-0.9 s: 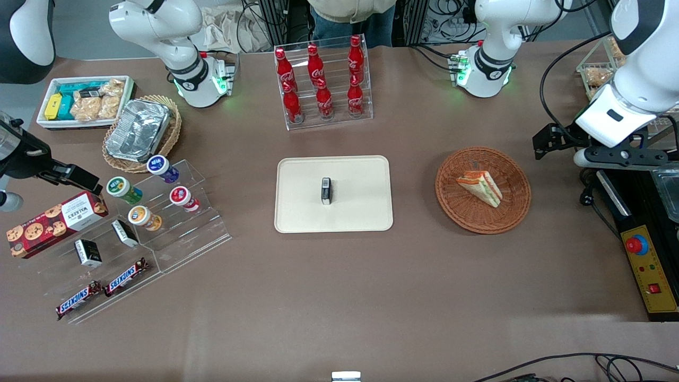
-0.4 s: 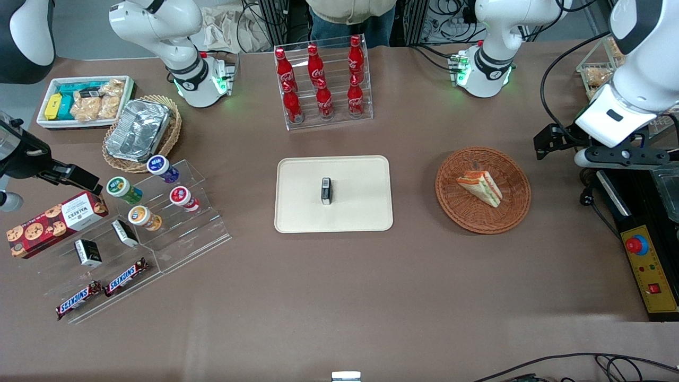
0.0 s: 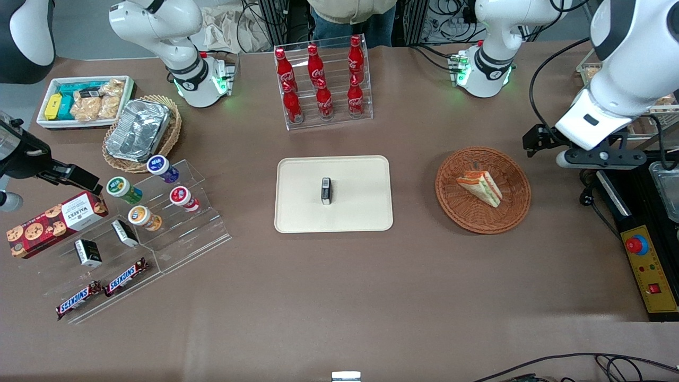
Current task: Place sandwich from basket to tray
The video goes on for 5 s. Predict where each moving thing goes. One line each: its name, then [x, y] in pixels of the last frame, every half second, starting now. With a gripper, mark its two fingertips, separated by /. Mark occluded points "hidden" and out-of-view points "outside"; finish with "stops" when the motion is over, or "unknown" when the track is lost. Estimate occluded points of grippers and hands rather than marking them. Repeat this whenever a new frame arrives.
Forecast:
wrapped triangular sandwich: [481, 188] [481, 188] [481, 188] [481, 188] [481, 188] [481, 188] [481, 188] [481, 188] [481, 188] [485, 183] [504, 177]
gripper: [529, 154]/[571, 154] [516, 151]/[554, 149] [503, 165]/[533, 154] [494, 179]/[517, 162] [483, 192]/[500, 170] [479, 190]/[494, 169] [478, 187]/[493, 165] [477, 189]/[491, 167] [475, 192]/[487, 174] [483, 182]/[489, 175] [506, 175]/[509, 171]

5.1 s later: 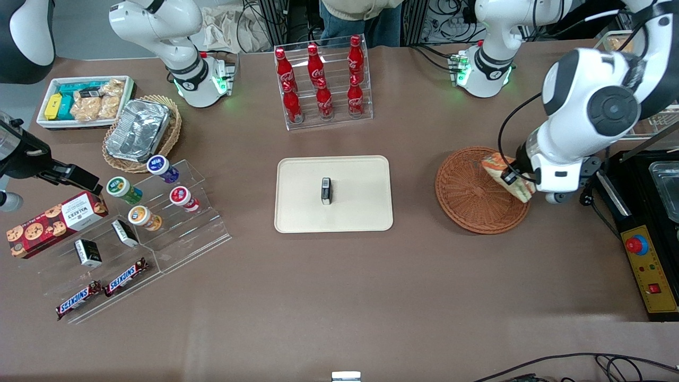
wrapped triangular sandwich: [508, 176] [521, 169] [522, 166] [494, 161] [454, 161] [407, 175] [378, 188] [370, 193] stops
gripper: [509, 174]/[513, 169] [520, 164]/[525, 160] [521, 160]/[526, 156] [492, 149]/[498, 147] [450, 140]/[457, 139] [397, 159]/[403, 159] [376, 172]/[381, 173] [368, 180]/[373, 181] [365, 181]/[370, 182] [363, 185]/[375, 186] [392, 185]/[425, 185]

